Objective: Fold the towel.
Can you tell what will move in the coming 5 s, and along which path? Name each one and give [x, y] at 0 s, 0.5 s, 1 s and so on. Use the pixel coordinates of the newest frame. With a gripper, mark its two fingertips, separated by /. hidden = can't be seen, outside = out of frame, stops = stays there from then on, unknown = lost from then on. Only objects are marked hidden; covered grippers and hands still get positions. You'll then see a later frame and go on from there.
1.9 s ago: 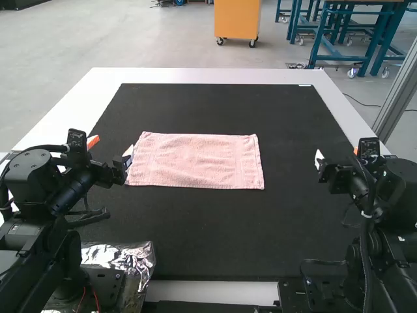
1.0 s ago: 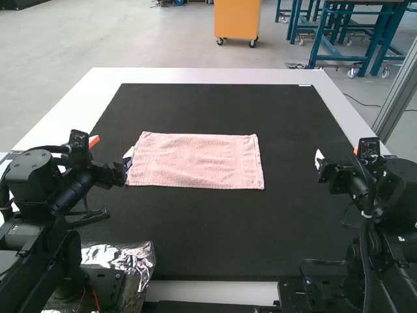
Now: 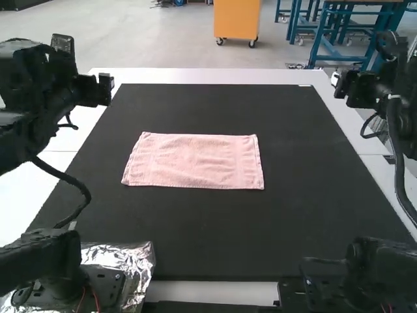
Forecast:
pink towel: [195, 160] [195, 160] [195, 160] [195, 160] [195, 160] [195, 160] [195, 160] [194, 159] [195, 160] [196, 163] [197, 170]
robot's left gripper: [71, 70]/[111, 73] [95, 119]/[126, 120] [111, 137]/[137, 137] [116, 138]/[141, 137] [119, 139]/[144, 138] [122, 144]/[146, 144] [133, 143]/[140, 143] [141, 144]/[141, 144] [138, 134]/[138, 134] [133, 133]/[133, 133] [130, 152]/[130, 152]
robot's right gripper: [337, 72]/[377, 69] [275, 120]/[299, 122] [254, 135]/[276, 135] [250, 137]/[272, 136] [245, 139]/[266, 137] [243, 144]/[263, 140] [250, 144]/[252, 144] [249, 144]/[249, 144] [253, 129]/[253, 129] [259, 139]/[260, 139] [263, 155]/[263, 155]

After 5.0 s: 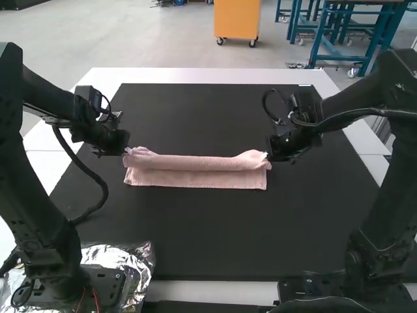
pink towel: [197, 170] [197, 173] [197, 175] [197, 175] [197, 175] [199, 175] [223, 170] [206, 170] [193, 170] [185, 172] [180, 173]
robot's left gripper: [130, 152]/[130, 152] [129, 171]/[129, 171] [113, 159]/[139, 159] [113, 158]/[139, 158] [113, 158]/[139, 157] [113, 156]/[140, 155] [113, 152]/[140, 150] [113, 147]/[139, 146] [112, 144]/[138, 143] [112, 148]/[139, 146] [112, 152]/[139, 150]
robot's right gripper: [263, 155]/[263, 155] [265, 175]/[265, 175] [256, 164]/[278, 162] [255, 168]/[276, 165] [251, 172]/[271, 170] [261, 173]/[261, 173] [284, 155]/[284, 155] [226, 149]/[226, 149] [186, 155]/[186, 155] [168, 162]/[168, 162] [142, 164]/[161, 158]

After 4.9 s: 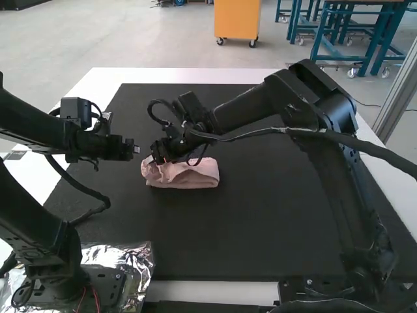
robot's left gripper: [112, 150]/[139, 149] [111, 150]/[138, 148] [109, 145]/[137, 144] [109, 146]/[136, 144] [109, 146]/[136, 144] [104, 109]/[133, 107] [79, 26]/[117, 25] outside [4, 36]/[56, 35] [64, 101]/[105, 102] [67, 138]/[105, 135]
robot's right gripper: [145, 163]/[159, 159] [164, 137]/[174, 134] [176, 151]/[176, 151] [171, 164]/[171, 164] [165, 168]/[165, 168] [171, 90]/[180, 91] outside outside outside [363, 103]/[413, 108] [339, 147]/[379, 150]

